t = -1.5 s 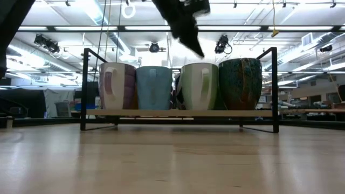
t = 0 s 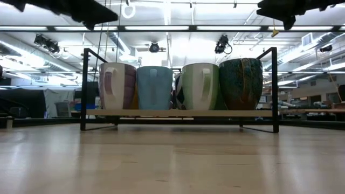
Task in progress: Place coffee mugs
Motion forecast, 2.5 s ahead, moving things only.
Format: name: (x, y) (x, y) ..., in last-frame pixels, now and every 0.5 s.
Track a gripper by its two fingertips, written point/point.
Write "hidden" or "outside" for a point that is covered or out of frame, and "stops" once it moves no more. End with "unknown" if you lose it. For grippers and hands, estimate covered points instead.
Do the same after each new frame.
robot's left gripper: (120, 17)/(119, 16) (98, 26)/(97, 25) (87, 29)/(86, 27) (84, 25)/(82, 23) stops
robot's right gripper: (256, 7)/(255, 13) (268, 9)/(266, 15) (268, 27)/(268, 33) (264, 38)/(264, 46) stops

